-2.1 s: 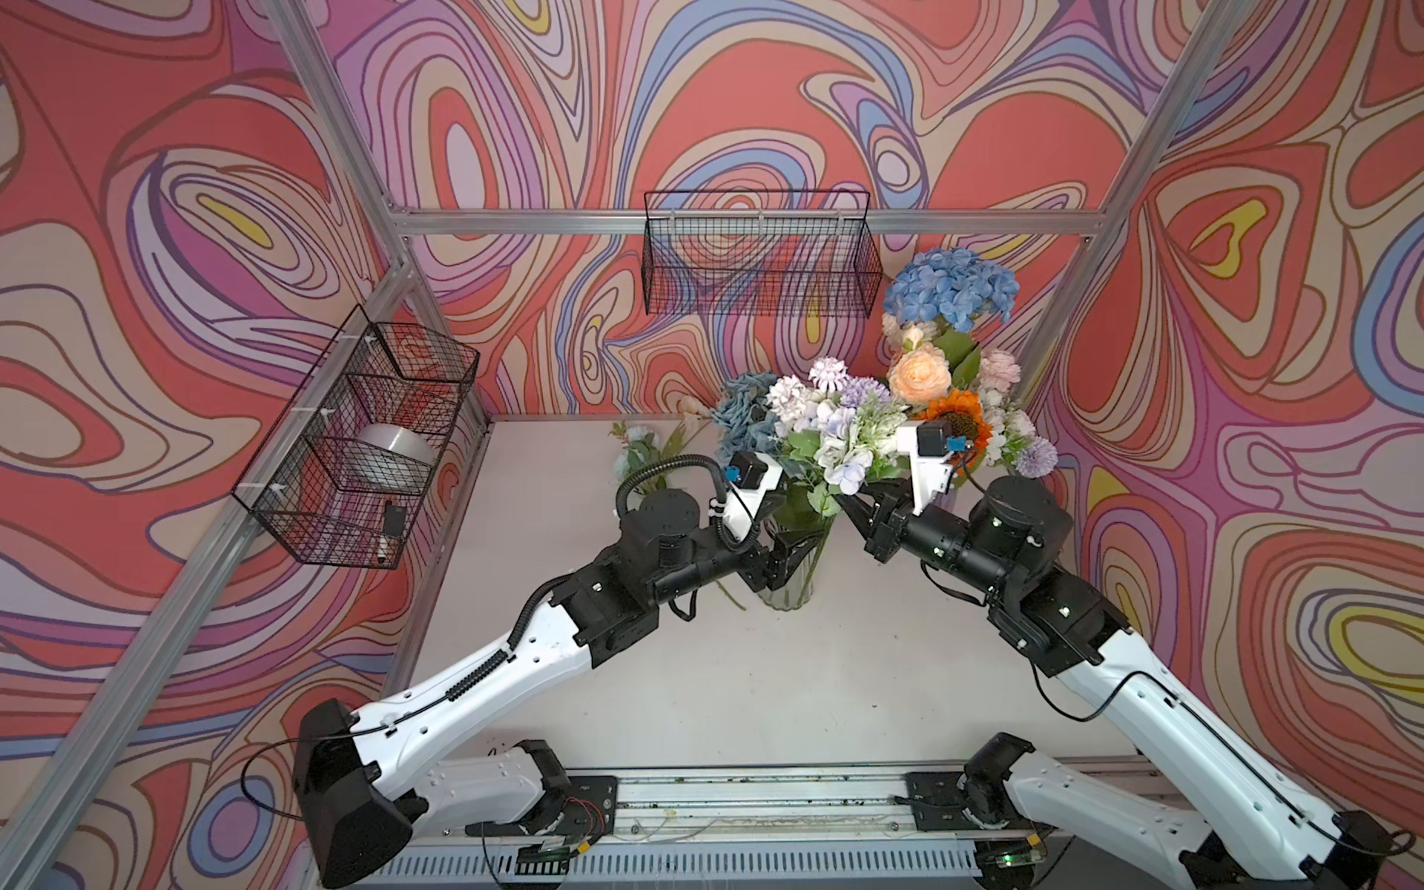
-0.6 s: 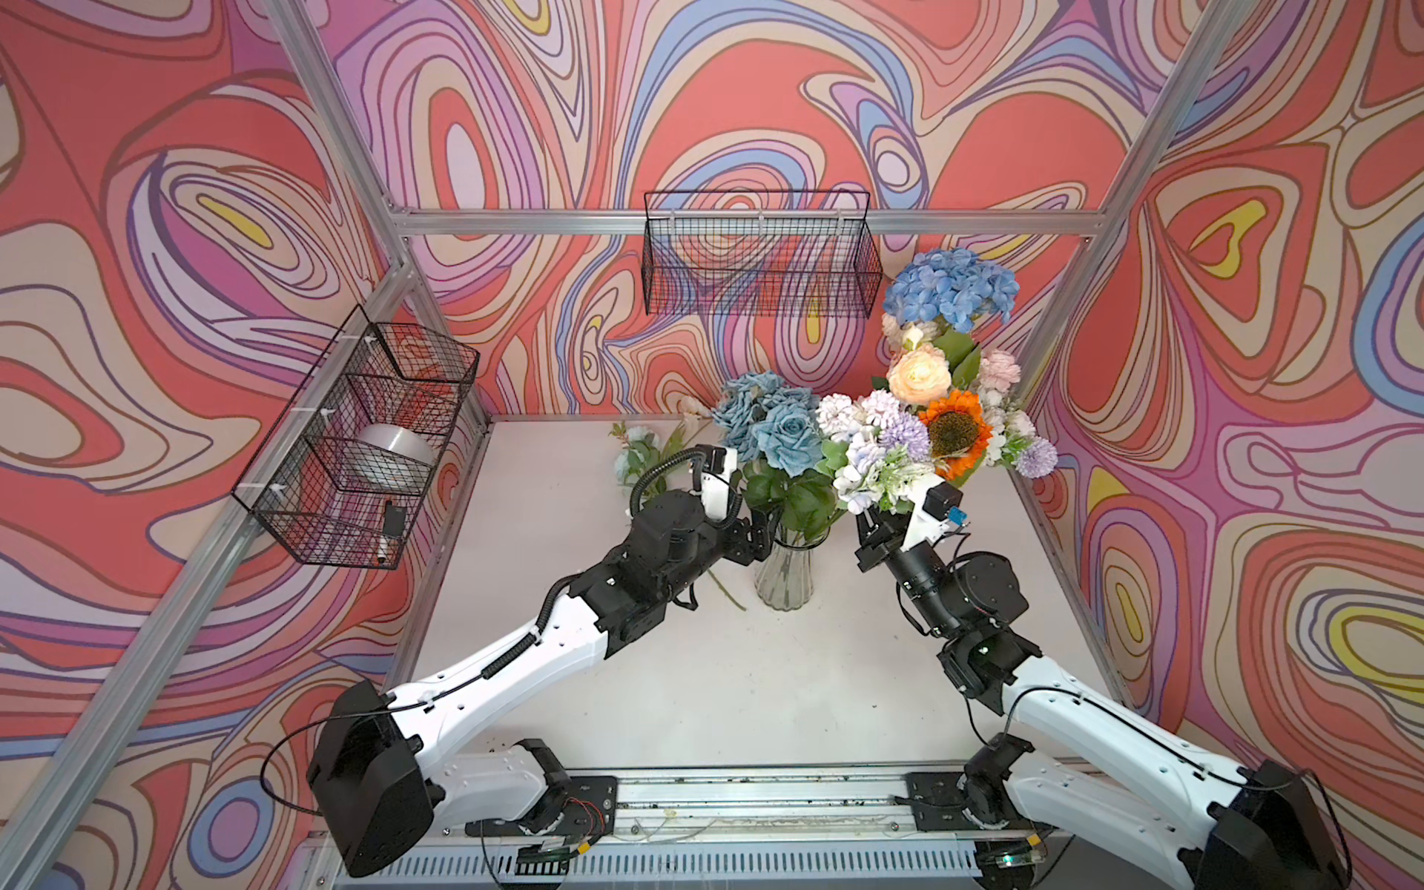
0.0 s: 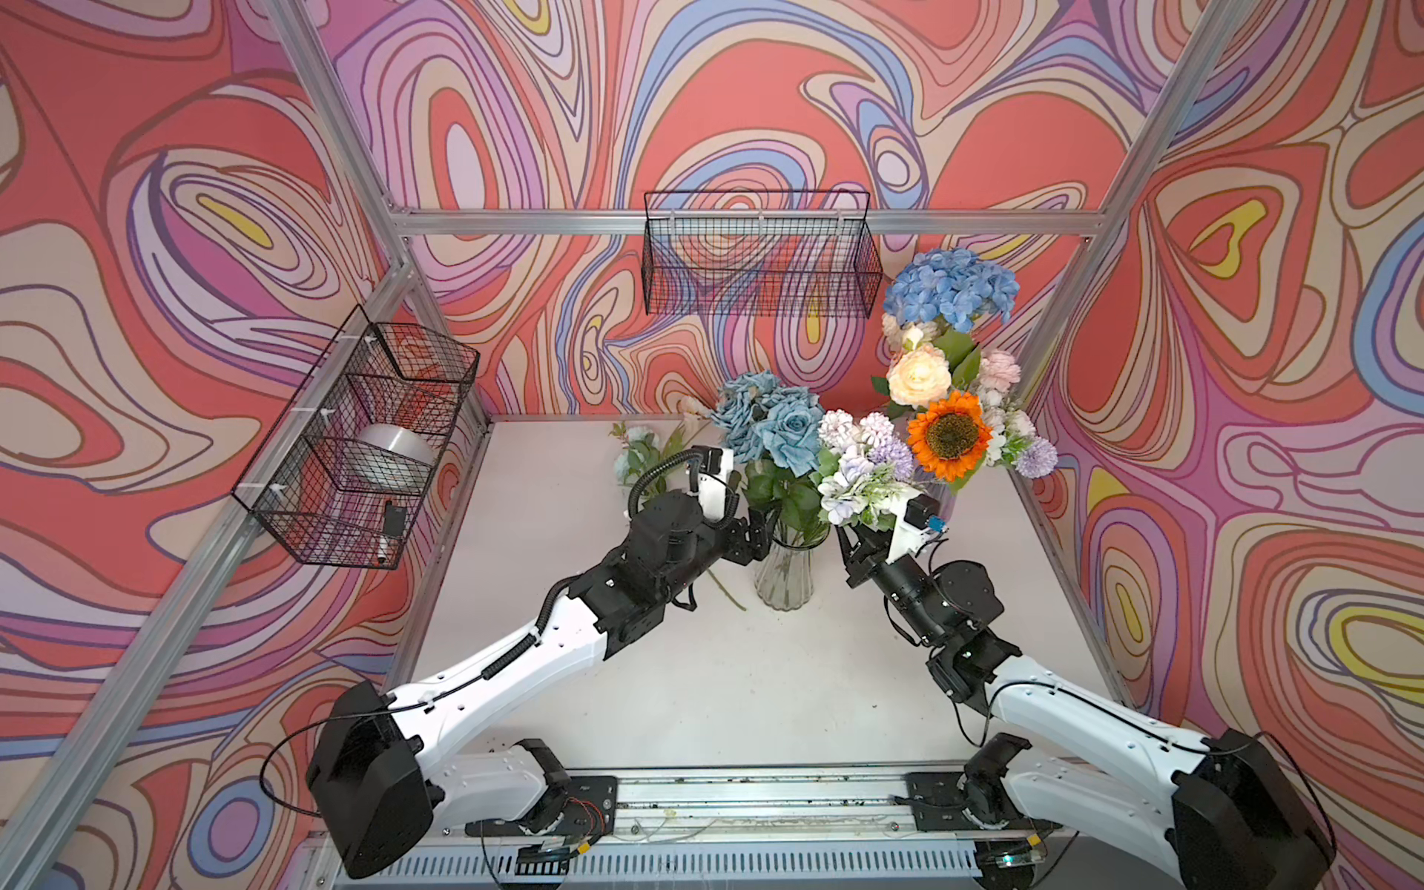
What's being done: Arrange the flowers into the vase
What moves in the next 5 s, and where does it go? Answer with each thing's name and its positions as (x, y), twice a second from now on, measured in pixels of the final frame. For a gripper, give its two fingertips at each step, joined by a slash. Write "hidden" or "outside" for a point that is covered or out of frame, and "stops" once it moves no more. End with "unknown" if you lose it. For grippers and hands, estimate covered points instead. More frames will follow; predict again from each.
white and lilac flower bunch: (859, 481) (857, 489) (853, 498) (849, 503) (844, 507) (843, 507) (842, 507) (841, 507) (843, 504) (850, 492) (852, 492)
light blue peony stem: (665, 494) (665, 494) (665, 494) (665, 494) (665, 494) (660, 487) (654, 477) (638, 456) (617, 416) (621, 374) (683, 320)
robot's left gripper: (735, 491)/(780, 503) (722, 489)/(766, 496) (660, 486)/(703, 482) (653, 523)/(692, 513) (659, 536)/(692, 527) (672, 531)/(683, 527) (668, 533)/(670, 532) (653, 502)/(656, 501) (636, 482)/(639, 481) (666, 449)/(668, 450) (734, 420)/(737, 422)
robot's right gripper: (833, 508)/(844, 503) (825, 529)/(851, 519) (830, 567)/(854, 557) (810, 573)/(836, 560) (832, 579)/(864, 565) (832, 578)/(865, 563) (828, 566)/(862, 549) (826, 554)/(864, 536) (819, 541)/(859, 524) (835, 510)/(876, 504) (841, 506)/(882, 505)

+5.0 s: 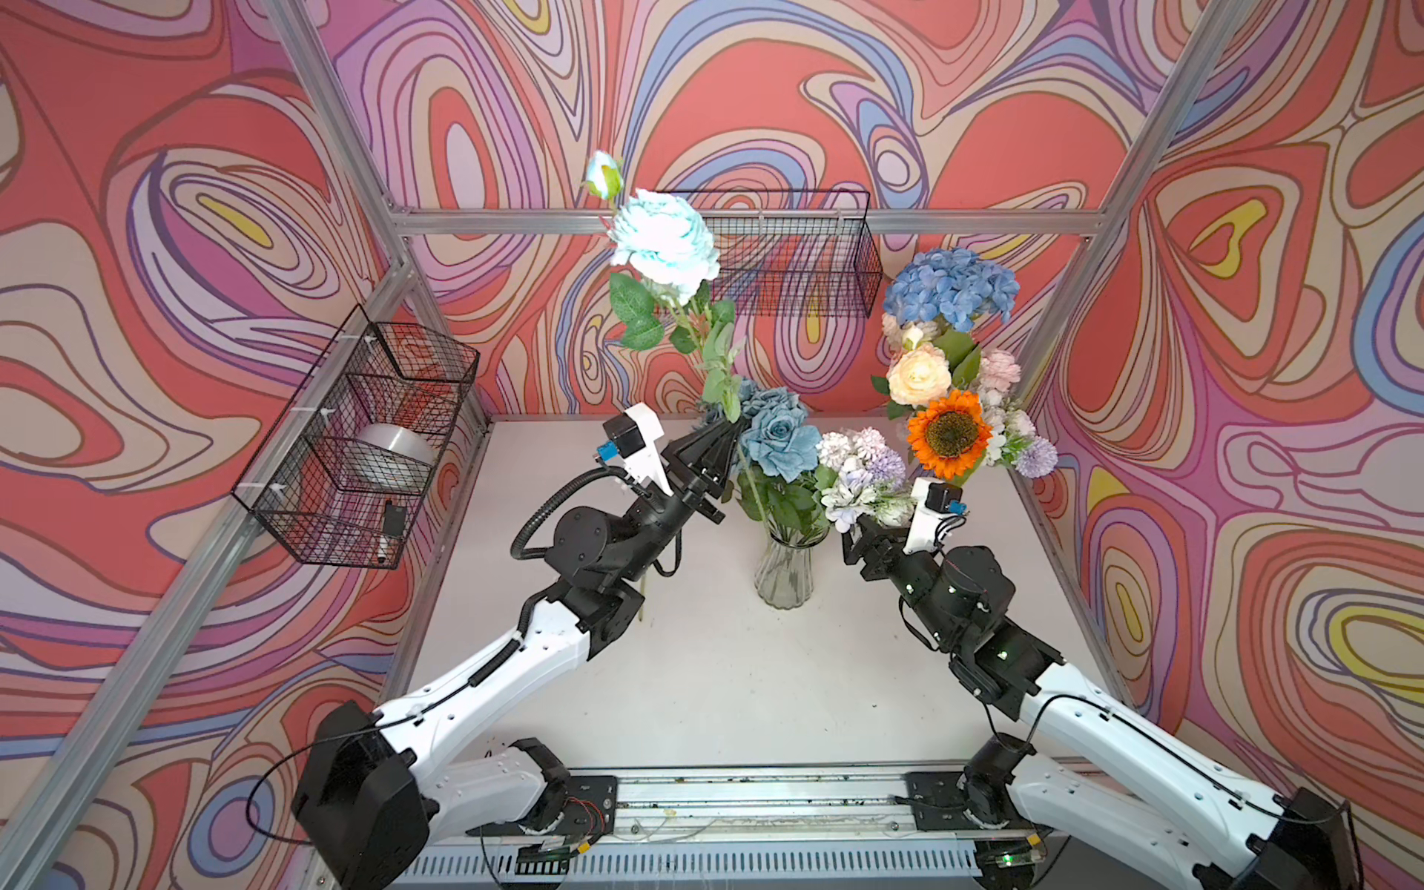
light blue peony stem: (688, 316) (730, 323) (828, 389) (823, 420) (819, 443) (813, 451) (828, 511) (828, 519) stops
robot's left gripper: (739, 419)/(741, 421) (773, 413)/(776, 415) (819, 447)/(822, 450) (811, 483)/(814, 485) (805, 506)/(808, 508) (798, 521)/(801, 522) (776, 531)/(827, 558) (718, 556)/(773, 578) (646, 546)/(689, 547) (656, 468)/(689, 469) (663, 471)/(690, 473)
robot's right gripper: (841, 507)/(881, 506) (842, 513)/(882, 512) (839, 511)/(880, 510) (837, 510)/(878, 509) (837, 513)/(877, 512) (837, 514)/(878, 513) (834, 522)/(875, 518) (817, 566)/(855, 554) (812, 576)/(852, 562) (815, 569)/(856, 556) (816, 565)/(856, 551)

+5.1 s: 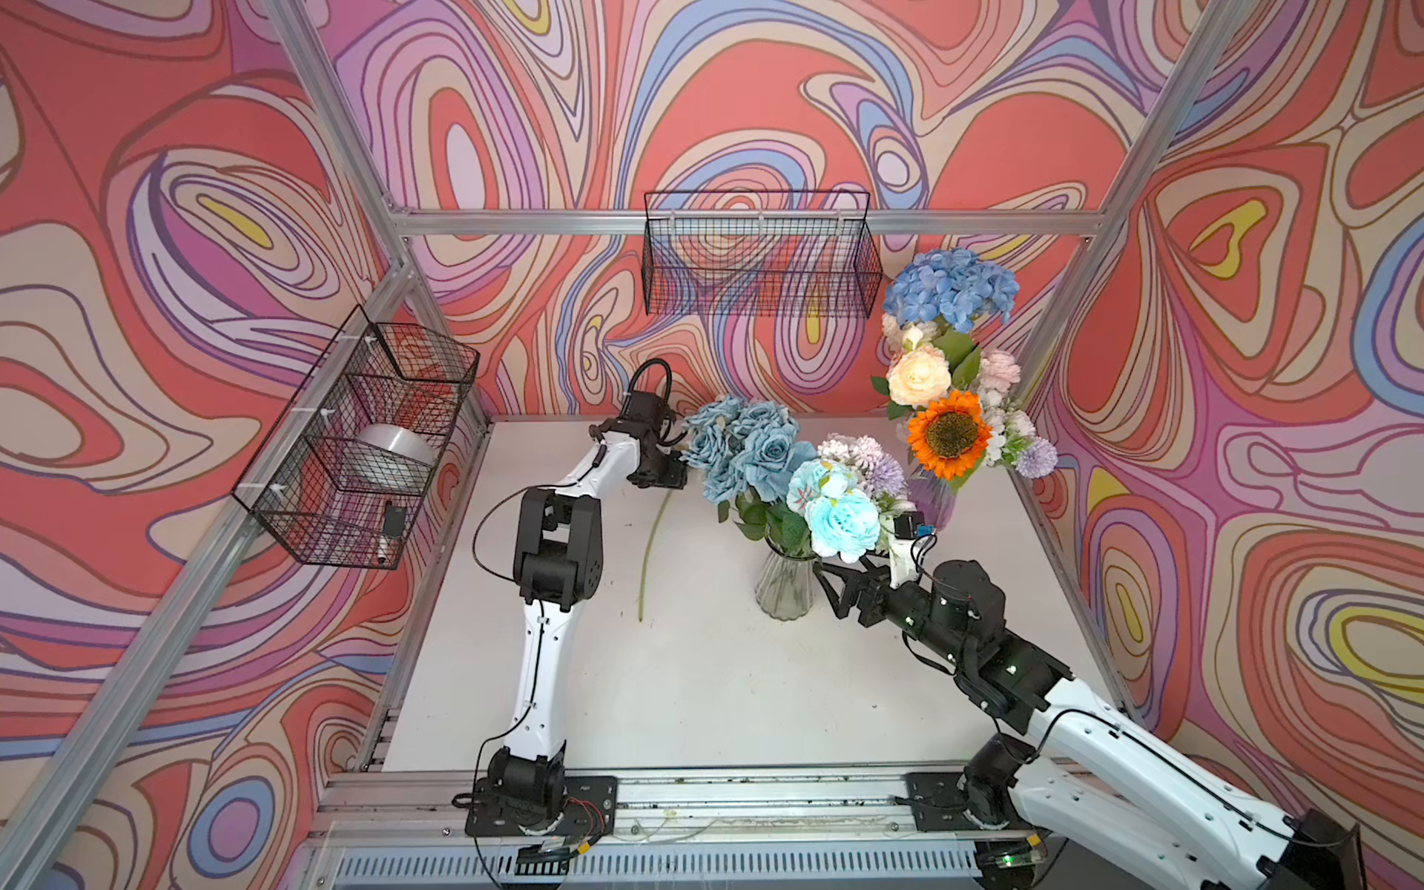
light blue peony stem: (825, 523) (825, 523) (825, 523) (824, 523) (807, 518) (800, 511) (822, 502) (839, 499) (848, 502) stops
white poppy stem: (676, 481) (677, 481) (678, 484) (666, 491) (635, 444) (608, 398) (594, 355) (617, 322) (669, 305) (708, 297) (767, 345)
robot's left gripper: (660, 478)/(687, 481) (666, 478)/(689, 482) (675, 487)/(677, 487) (649, 501)/(651, 501) (628, 488)/(630, 487) (620, 460)/(623, 459) (621, 435)/(624, 434) (673, 411)/(676, 411) (704, 397)/(708, 398) (704, 380)/(707, 381) (744, 421)/(747, 422)
robot's right gripper: (815, 565)/(855, 552) (815, 565)/(855, 552) (818, 565)/(857, 550) (805, 545)/(848, 532) (795, 540)/(838, 526) (789, 549)/(831, 533) (791, 528)/(833, 520) (805, 529)/(837, 524) stops

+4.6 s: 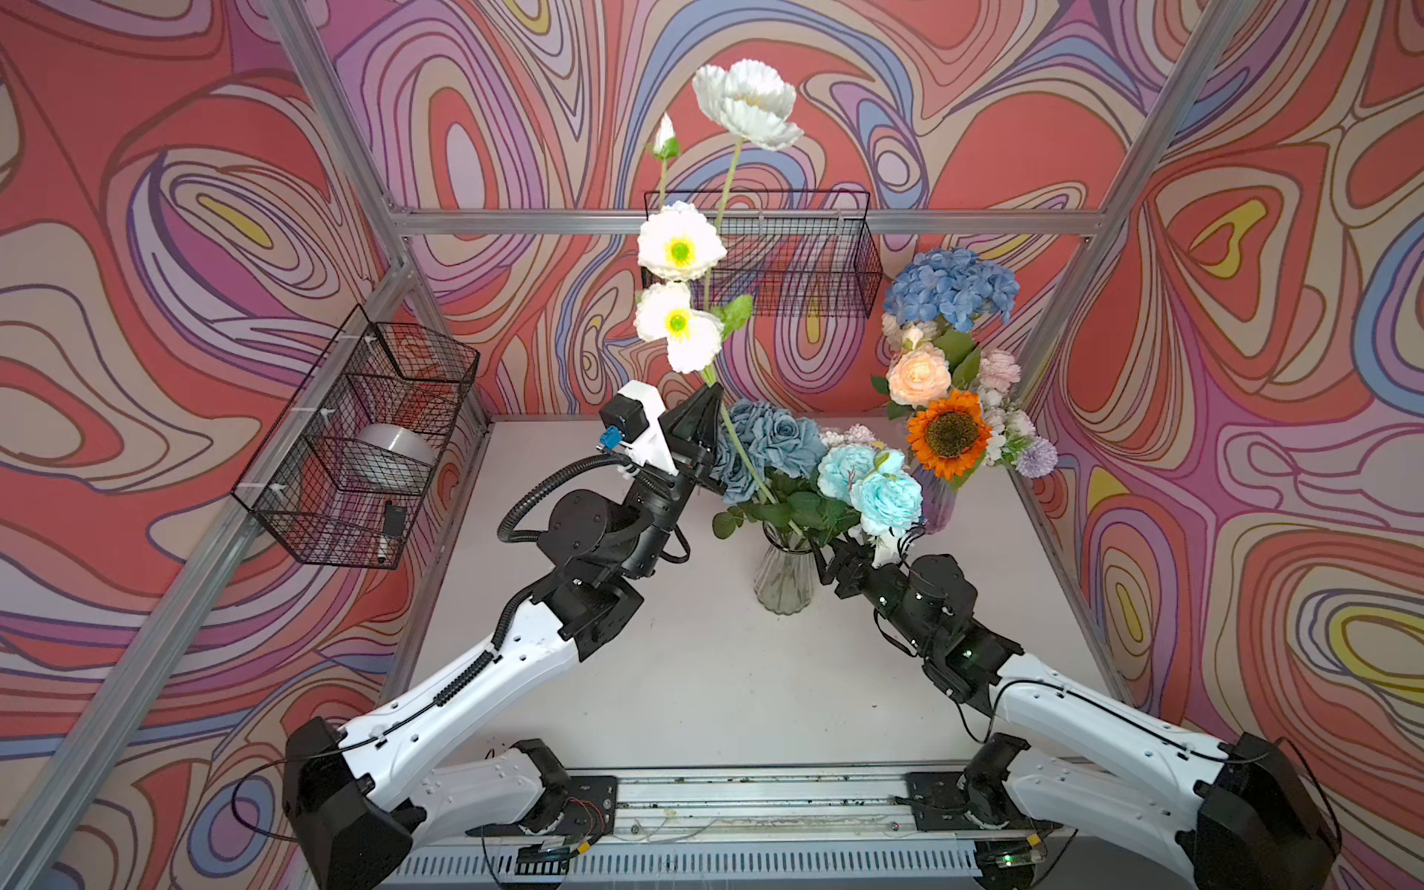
clear ribbed glass vase: (788, 567) (788, 567) (788, 567) (787, 572) (785, 572) (785, 571) (782, 568) (779, 564) (769, 557) (716, 526) (688, 505)
white and lilac flower bunch: (843, 483) (843, 483) (843, 483) (846, 485) (846, 487) (847, 487) (844, 484) (841, 481) (830, 474) (764, 440) (725, 419)
dusty blue rose bunch: (765, 472) (757, 472) (742, 474) (738, 480) (736, 478) (736, 475) (736, 470) (736, 465) (728, 457) (666, 429) (625, 414)
light blue peony stem: (850, 503) (850, 503) (850, 505) (849, 513) (844, 530) (839, 529) (824, 525) (809, 520) (787, 510) (719, 466) (677, 444)
white poppy stem: (716, 296) (785, 363) (827, 427) (832, 449) (799, 496) (770, 518) (736, 511) (703, 504) (665, 494) (599, 459) (558, 437)
robot's left gripper: (717, 385)/(720, 387) (756, 436)/(760, 437) (790, 494)/(793, 496) (793, 504)/(801, 508) (758, 507)/(802, 527) (729, 549)/(773, 563) (692, 564)/(740, 569) (658, 570)/(704, 566) (635, 562)/(683, 555) (607, 566)/(655, 555) (588, 571)/(638, 558)
robot's right gripper: (810, 530)/(842, 525) (810, 530)/(842, 525) (809, 532)/(841, 527) (809, 537)/(845, 529) (804, 573)/(845, 554) (789, 586)/(831, 560) (778, 563)/(822, 539) (771, 550)/(813, 529) (754, 536)/(786, 521) (694, 500)/(724, 484) (664, 488)/(697, 469)

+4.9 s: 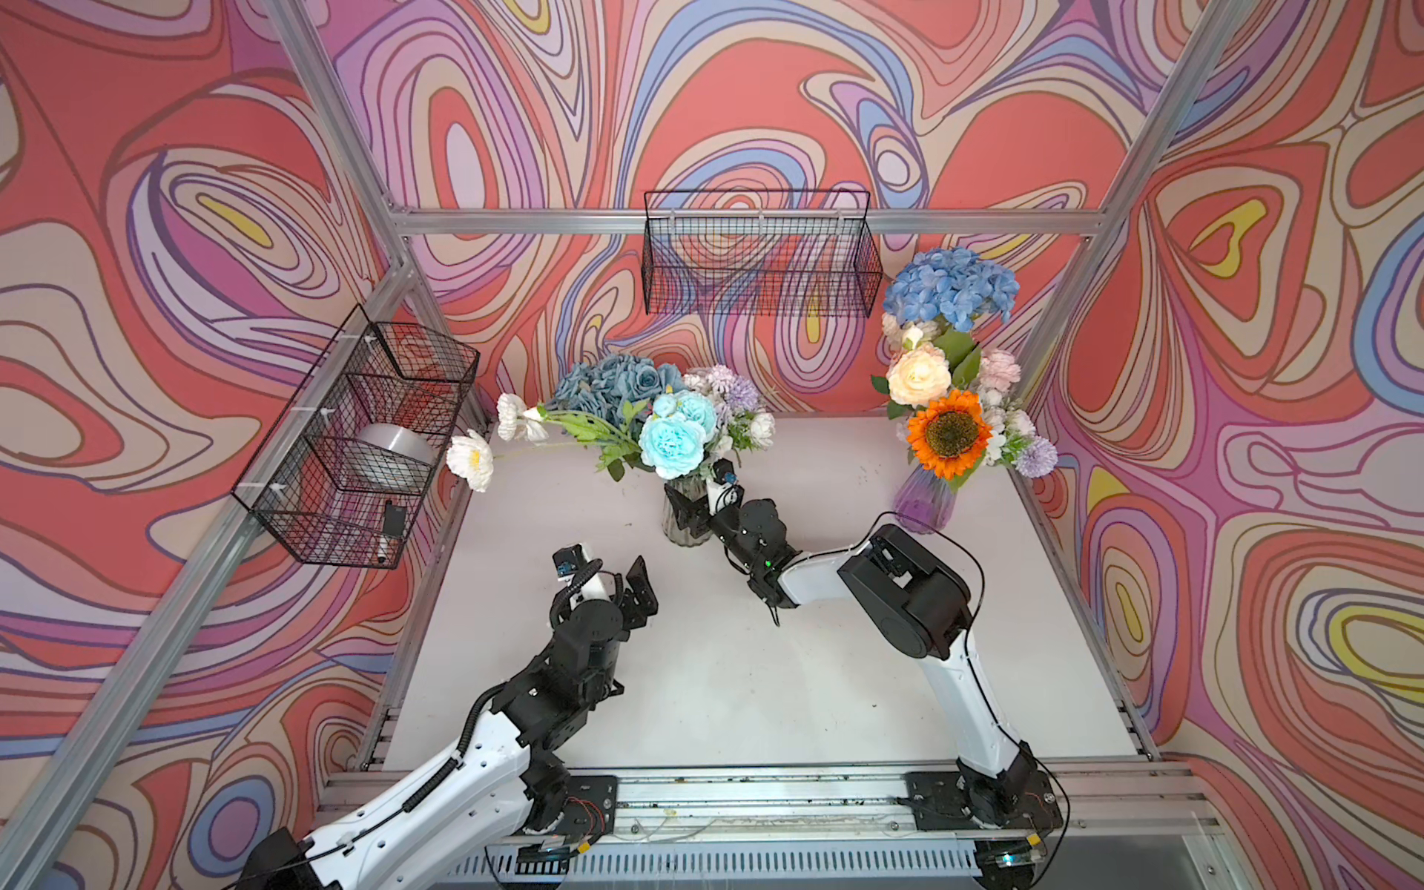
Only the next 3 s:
robot's left gripper: (590, 571)/(640, 559) (582, 571)/(633, 558) (536, 564)/(589, 541) (518, 547)/(574, 531) (524, 545)/(579, 535) (538, 546)/(590, 542) (536, 541)/(591, 535)
robot's right gripper: (665, 486)/(696, 468) (672, 514)/(712, 489) (740, 542)/(786, 521) (848, 510)/(906, 505) (879, 538)/(934, 531) (891, 521)/(943, 522) (896, 514)/(947, 517)

